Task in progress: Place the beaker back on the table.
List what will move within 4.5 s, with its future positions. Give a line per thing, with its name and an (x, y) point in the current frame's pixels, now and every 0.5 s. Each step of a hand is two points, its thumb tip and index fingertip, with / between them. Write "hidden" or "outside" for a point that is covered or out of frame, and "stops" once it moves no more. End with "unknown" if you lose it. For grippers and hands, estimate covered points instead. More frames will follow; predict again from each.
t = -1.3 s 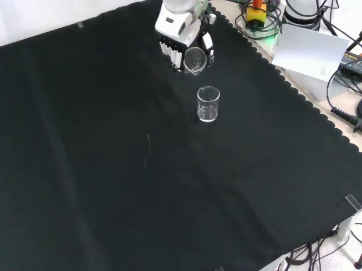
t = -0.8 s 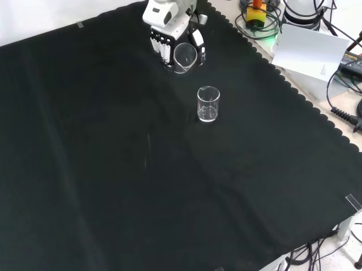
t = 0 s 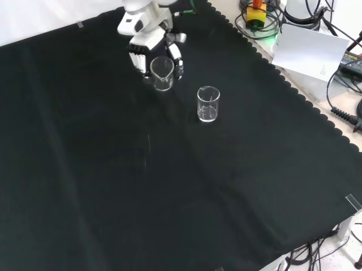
clear glass beaker with spout: (162, 73) (148, 85) (147, 95) (146, 98) (145, 100) (145, 100) (147, 102) (144, 103) stops
white five-fingered robot hand: (179, 77)/(148, 77) (164, 88)/(133, 88) (162, 98)/(131, 98) (162, 100)/(130, 100) (161, 102)/(130, 102) (161, 102)/(129, 102) (163, 104)/(131, 104) (159, 103)/(127, 103) (158, 102)/(125, 103) (160, 98)/(119, 100)

